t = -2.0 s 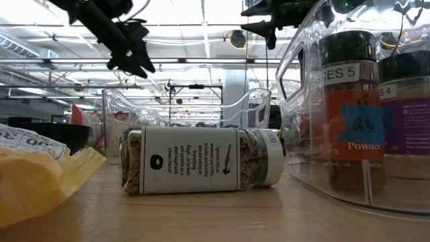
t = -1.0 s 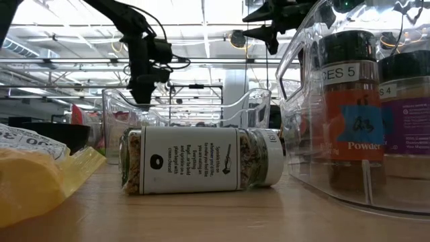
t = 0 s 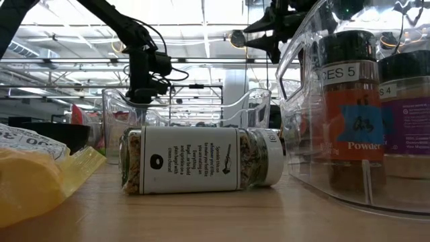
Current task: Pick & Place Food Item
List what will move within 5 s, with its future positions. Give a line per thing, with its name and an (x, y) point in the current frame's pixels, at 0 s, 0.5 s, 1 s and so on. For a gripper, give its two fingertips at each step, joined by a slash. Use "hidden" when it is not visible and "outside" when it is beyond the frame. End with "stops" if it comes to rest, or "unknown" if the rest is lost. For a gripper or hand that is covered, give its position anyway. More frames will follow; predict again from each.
robot's left gripper: (139, 122)/(141, 123) (139, 122)/(139, 122) (130, 118)/(130, 118) (121, 103)/(121, 103) (128, 102)/(129, 102) (137, 108)/(136, 109) (136, 121)/(135, 122) (134, 125)/(134, 125) (126, 123)/(126, 123) (121, 105)/(121, 105) (121, 103)/(121, 103)

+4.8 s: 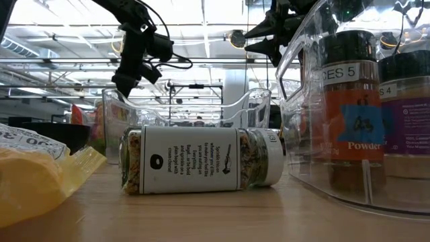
robot's left gripper: (121, 103)/(121, 103) (124, 104)/(124, 104) (121, 110)/(120, 110) (119, 111)/(118, 113) (123, 95)/(120, 100) (151, 48)/(159, 42) outside outside outside outside outside

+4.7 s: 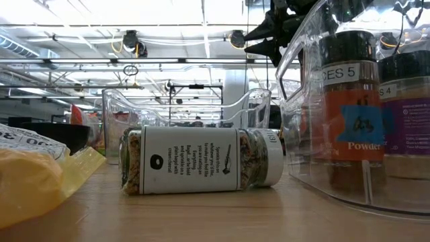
robot's left gripper: outside outside outside outside outside outside (139, 12)/outside (161, 14)/outside (164, 14)/outside stops
robot's right gripper: (244, 38)/(246, 48) (243, 37)/(246, 49) outside/(230, 11) outside outside (314, 29)/(305, 34) (349, 87)/(335, 90) (367, 136)/(350, 135) (364, 152)/(347, 150) (357, 157)/(342, 154) (349, 156)/(348, 156)

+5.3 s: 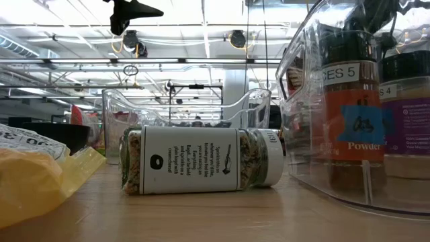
metal spoon: hidden hidden (283, 50) hidden hidden hidden hidden hidden hidden hidden (227, 15)
robot's left gripper: (164, 14)/outside (167, 7)/outside (172, 8)/outside (202, 1)/outside outside outside outside outside outside outside (192, 23)/(192, 22)
robot's right gripper: (350, 154)/(349, 154) (321, 111)/(320, 111) (267, 12)/(267, 13) outside outside outside outside outside outside outside outside/(261, 3)

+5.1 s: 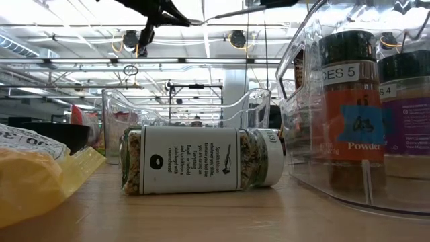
metal spoon: (227, 15) (222, 17) (221, 21) (223, 17) (223, 16) (224, 15) (215, 20) (201, 29) (183, 66) (180, 113) (183, 126)
robot's left gripper: (190, 24)/(190, 24) (183, 21)/(183, 21) (184, 23)/(184, 23) (186, 21)/(186, 21) (186, 21)/(186, 21) (189, 17)/(191, 12) (194, 5)/outside outside outside outside outside
robot's right gripper: (260, 2)/(260, 7) (249, 17)/(250, 16) (242, 14)/(245, 11) (245, 18)/(246, 15) (246, 19)/(246, 18) (247, 20)/(247, 19) (245, 19)/(246, 19) (235, 20)/(236, 22) (213, 61)/(214, 63) (209, 105)/(210, 107) (217, 116)/(218, 117)

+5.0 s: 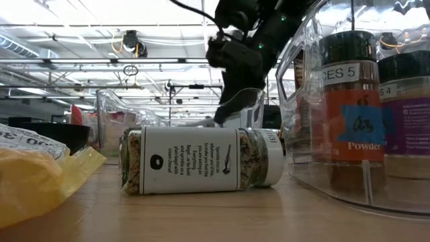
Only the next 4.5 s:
robot's right gripper: (217, 116)/(218, 117) (215, 115)/(219, 119) (199, 67)/(205, 78) (258, 41)/(258, 50) (336, 115)/(329, 116) (342, 147)/(337, 146) (349, 153)/(343, 152) (349, 162)/(345, 161) (333, 148)/(333, 148) (279, 81)/(279, 81)

